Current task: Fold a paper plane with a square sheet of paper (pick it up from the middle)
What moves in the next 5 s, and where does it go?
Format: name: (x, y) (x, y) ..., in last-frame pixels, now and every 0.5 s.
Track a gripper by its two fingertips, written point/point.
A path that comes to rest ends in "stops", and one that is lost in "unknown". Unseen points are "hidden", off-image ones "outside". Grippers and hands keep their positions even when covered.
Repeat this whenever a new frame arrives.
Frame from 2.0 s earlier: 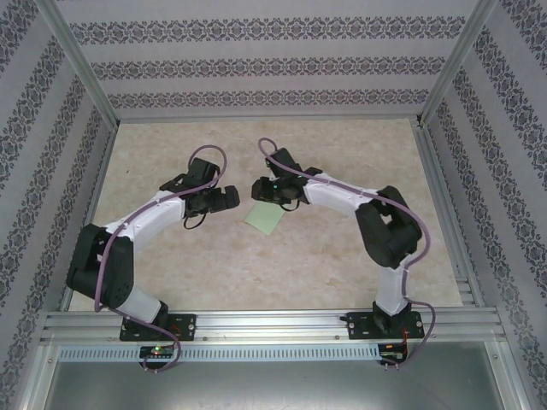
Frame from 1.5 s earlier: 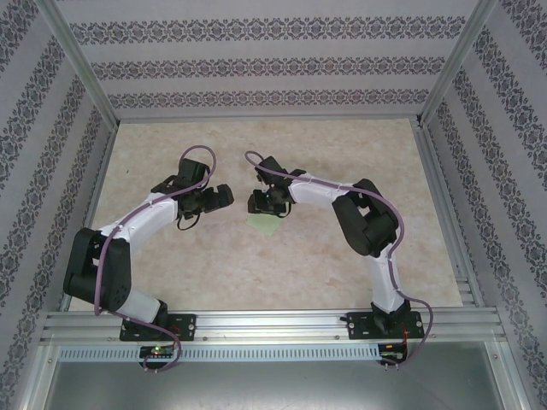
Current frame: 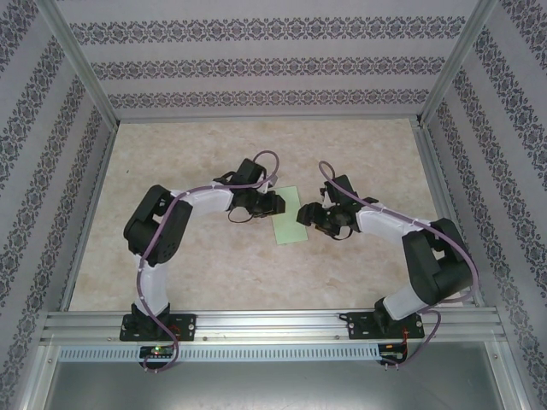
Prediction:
robot's right gripper: (299, 221)/(313, 227) (296, 230)/(307, 235) (293, 233)/(304, 237) (297, 232)/(302, 235) (296, 229)/(296, 229) (286, 222)/(286, 222) (279, 219)/(279, 220) stops

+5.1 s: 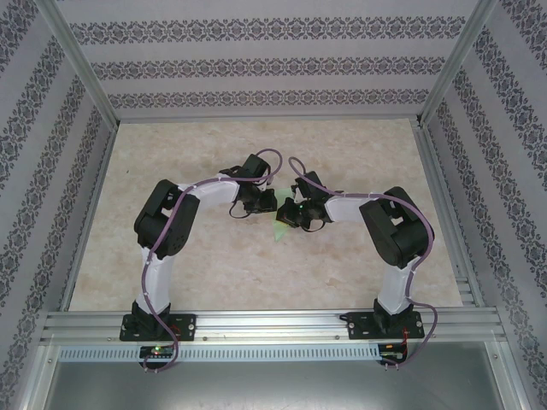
robot's left gripper: (270, 210)/(273, 210) (255, 203)/(260, 202) (259, 207)/(263, 206) (270, 213)/(270, 213) (272, 220)/(272, 219) (272, 218)/(272, 218) (274, 215)/(274, 215) (273, 217)/(273, 217) stops

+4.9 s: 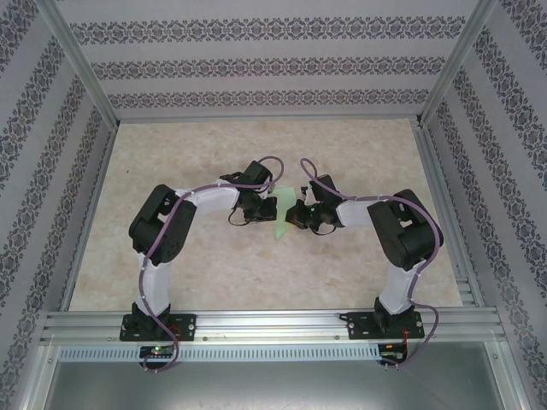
robot's right gripper: (285, 221)/(285, 221) (285, 221)/(285, 221) (284, 220)/(284, 220) (277, 237)/(277, 237) (276, 236)/(276, 236) (277, 240)/(277, 240) (275, 243)/(275, 243) (281, 228)/(282, 228) (281, 231)/(282, 231) (286, 221)/(286, 221) (290, 216)/(291, 216)

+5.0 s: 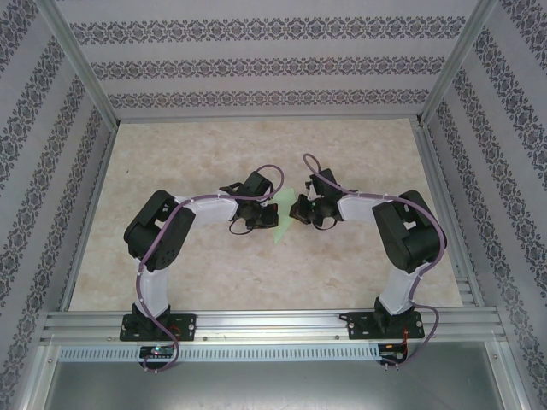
robot's left gripper: (274, 225)/(274, 225) (273, 225)/(274, 225) (273, 225)/(273, 225) (273, 225)/(273, 225) (272, 226)/(273, 226) (276, 239)/(277, 239) (274, 241)/(274, 241) stops
robot's right gripper: (290, 216)/(291, 216) (293, 214)/(293, 214) (302, 207)/(302, 207) (288, 214)/(288, 214) (287, 220)/(287, 220) (287, 220)/(287, 220) (278, 223)/(278, 223) (277, 231)/(277, 231) (278, 231)/(278, 231) (286, 220)/(286, 220) (300, 201)/(300, 201)

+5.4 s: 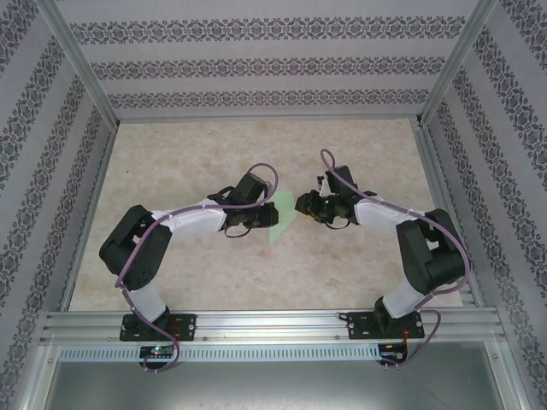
light green paper sheet: (279, 214) (279, 214) (279, 214) (278, 214) (281, 213) (290, 212) (294, 215) (295, 217) (297, 219) stops
robot's left gripper: (273, 221)/(276, 220) (268, 224)/(269, 224) (267, 225)/(268, 225) (266, 225)/(268, 225) (256, 215)/(270, 215) (257, 203)/(277, 207) (268, 209)/(283, 219) (275, 212)/(284, 221) (280, 217)/(282, 220) (282, 226)/(283, 227) (285, 227)/(286, 228)
robot's right gripper: (296, 208)/(303, 212) (291, 216)/(298, 220) (288, 215)/(293, 218) (285, 215)/(288, 217) (288, 207)/(288, 207) (295, 199)/(295, 199) (295, 201)/(295, 201) (291, 204)/(291, 204) (288, 198)/(294, 206) (299, 206)/(308, 214) (292, 219)/(300, 225)

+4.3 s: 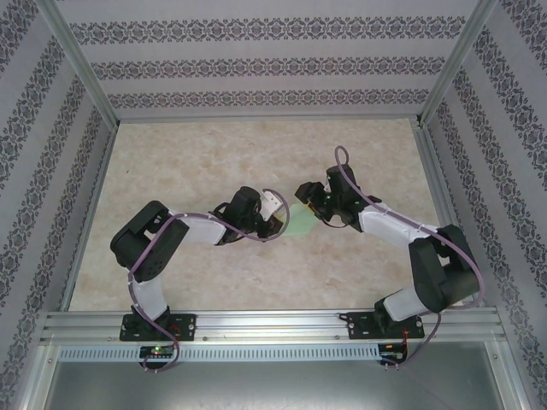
light green paper sheet: (298, 220) (296, 222) (296, 223) (296, 224) (296, 225) (296, 225) (297, 224) (297, 220) (292, 212) (288, 209) (292, 214)
robot's left gripper: (281, 223)/(282, 224) (284, 228)/(285, 228) (285, 230)/(287, 231) (284, 230)/(289, 232) (282, 225)/(288, 227) (285, 234)/(286, 234) (285, 234)/(286, 234) (284, 232)/(287, 232) (278, 222)/(280, 223) (265, 219)/(272, 221) (271, 219)/(279, 223)
robot's right gripper: (296, 196)/(305, 205) (294, 215)/(301, 221) (290, 217)/(298, 223) (292, 220)/(300, 226) (292, 218)/(302, 226) (290, 217)/(301, 225) (292, 219)/(303, 227) (295, 219)/(304, 226) (305, 203)/(314, 210) (304, 208)/(313, 215) (293, 209)/(302, 216)

